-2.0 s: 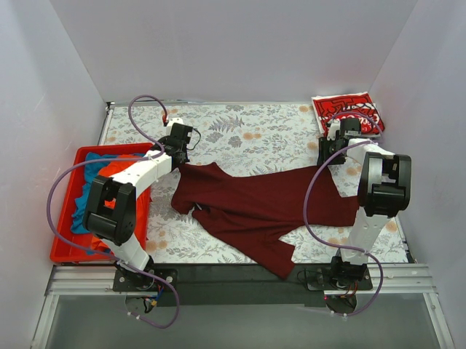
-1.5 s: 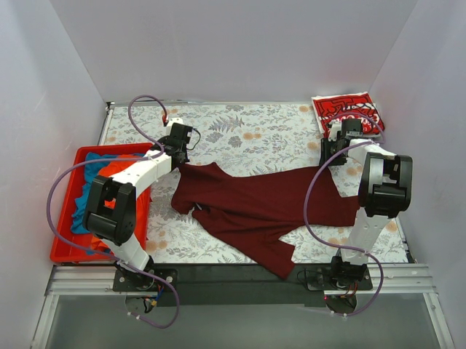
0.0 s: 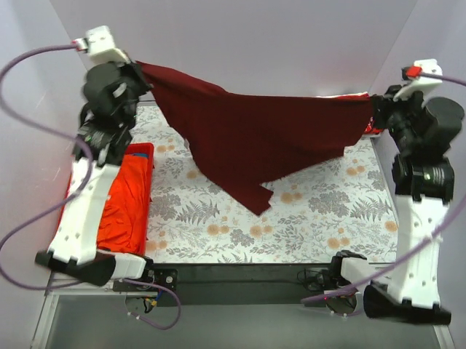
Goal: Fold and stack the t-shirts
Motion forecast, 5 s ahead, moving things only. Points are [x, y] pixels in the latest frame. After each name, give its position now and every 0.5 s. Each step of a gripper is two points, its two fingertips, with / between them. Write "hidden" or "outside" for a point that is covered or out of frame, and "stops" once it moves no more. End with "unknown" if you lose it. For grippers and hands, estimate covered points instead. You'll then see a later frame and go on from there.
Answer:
maroon t-shirt: [252, 135] [222, 140] [238, 173] [250, 185] [261, 197] [261, 200] [261, 203] [261, 206] [261, 208] stops
robot's left gripper: [134, 64]/[136, 63] [14, 63]/[16, 62] [162, 47]/[164, 47] [196, 121]/[197, 121] [199, 115]/[200, 115] [194, 117]/[195, 117] [193, 131]/[195, 131] [195, 141]/[196, 141] [195, 158]/[196, 158] [195, 176]/[196, 175] [197, 180]/[198, 180]
robot's right gripper: [374, 96]/[374, 96] [400, 119]/[400, 119] [361, 100]/[361, 100] [339, 143]/[339, 143] [340, 140]/[340, 140] [349, 141]/[349, 141] [350, 151]/[350, 151] [355, 151]/[355, 151] [355, 156]/[355, 156] [354, 164]/[354, 164] [345, 175]/[357, 180]

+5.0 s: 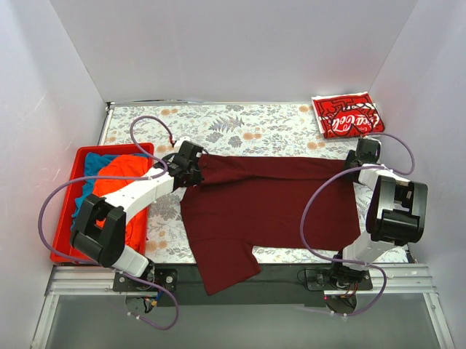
robot's left gripper: [196, 180]/[197, 179] [207, 178]/[208, 177] [217, 189]/[219, 189] [214, 193]/[215, 193] [215, 194]/[217, 194] [215, 199]/[217, 198] [204, 207]/[214, 206] [195, 206]/[207, 204] [192, 209]/[204, 206] [194, 209]/[206, 206] [200, 202]/[212, 200]
robot's right gripper: [346, 175]/[357, 179] [340, 164]/[355, 170] [313, 165]/[327, 168] [298, 170]/[310, 170] [292, 174]/[304, 173] [287, 177]/[298, 175] [254, 179]/[262, 174] [229, 171]/[235, 167] [225, 182]/[227, 181] [240, 197]/[241, 196] [251, 195]/[252, 194]

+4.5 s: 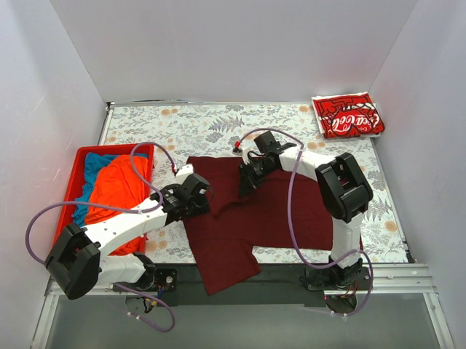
maroon t-shirt: [261, 210] [262, 210] [262, 210] [260, 209] [258, 208] [255, 206] stops
robot's left gripper: [194, 209]/[206, 206] [199, 204]/[212, 201] [193, 197]/[205, 194] [177, 180]/[188, 174] [187, 167]/[200, 162] [187, 162]/[189, 161] [172, 160]/[187, 156] [186, 159]/[203, 156] [184, 179]/[200, 177] stops
robot's right gripper: [238, 195]/[239, 195] [252, 198]/[252, 198] [247, 191]/[249, 190] [279, 178]/[284, 177] [328, 155]/[335, 158] [338, 163]/[344, 168] [337, 160]/[342, 163] [336, 154]/[340, 157] [337, 151]/[337, 151] [337, 149]/[337, 149] [338, 146]/[343, 148]

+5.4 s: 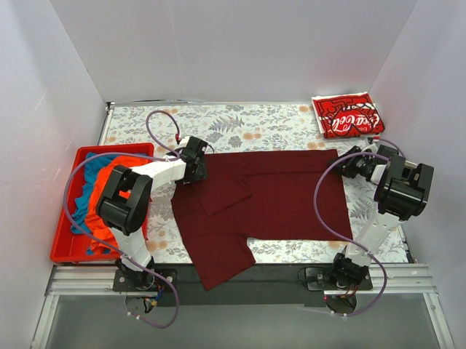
maroon t-shirt: [253, 204] [252, 195] stops
robot's left gripper: [182, 180]/[198, 177] [181, 168]/[199, 164] [174, 160]/[194, 154] [167, 210]/[182, 204] [173, 219]/[184, 215] [179, 218]/[181, 218] stops
robot's right gripper: [329, 162]/[331, 165] [335, 153]/[338, 157] [332, 146]/[339, 151] [303, 188]/[316, 190] [304, 201]/[317, 202] [305, 202]/[319, 203] [316, 212]/[330, 215] [334, 226]/[345, 232] [336, 229]/[345, 234] [338, 230]/[344, 234] [341, 231]/[341, 231]

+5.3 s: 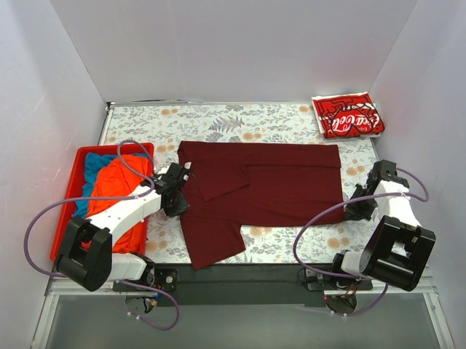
maroon t-shirt: [253, 192] [254, 179] [252, 176] [252, 175] [252, 175] [252, 175] [252, 175] [255, 172] stops
robot's left gripper: [180, 213]/[181, 212] [178, 189]/[179, 189] [177, 180]/[179, 180] [178, 181]/[180, 181] [170, 182]/[182, 175] [178, 201]/[195, 194] [190, 219]/[200, 217] [196, 210]/[198, 210] [202, 155]/[204, 155] [204, 141]/[208, 141] [188, 142]/[202, 138]
robot's right gripper: [345, 219]/[345, 219] [347, 190]/[347, 190] [341, 184]/[341, 184] [337, 180]/[337, 180] [328, 174]/[339, 179] [302, 183]/[316, 185] [294, 211]/[308, 211] [293, 210]/[306, 209] [292, 212]/[305, 211] [292, 209]/[305, 208] [296, 185]/[303, 185]

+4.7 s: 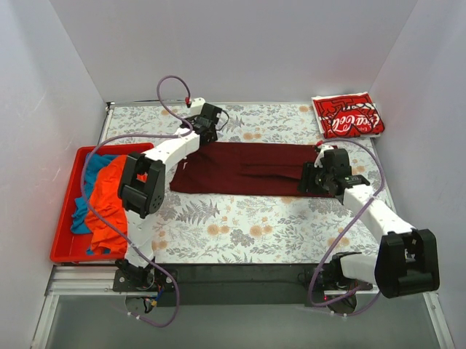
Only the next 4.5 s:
maroon t-shirt: [256, 169] [256, 169] [256, 169] [256, 169] [260, 171] [261, 172] [262, 172] [260, 180] [258, 186] [258, 187]
robot's left gripper: [193, 140]/[206, 137] [167, 168]/[182, 163] [165, 172]/[180, 167] [165, 177]/[180, 172] [165, 179]/[180, 174] [169, 185]/[183, 181] [177, 189]/[184, 186] [174, 200]/[176, 199] [166, 217]/[175, 211] [165, 207]/[178, 198]
robot's right gripper: [297, 188]/[308, 188] [291, 186]/[296, 186] [311, 158]/[317, 159] [325, 178]/[332, 183] [335, 192]/[338, 199] [338, 194]/[341, 201] [338, 193]/[341, 200] [341, 194]/[345, 201] [346, 185]/[352, 193] [323, 178]/[328, 184]

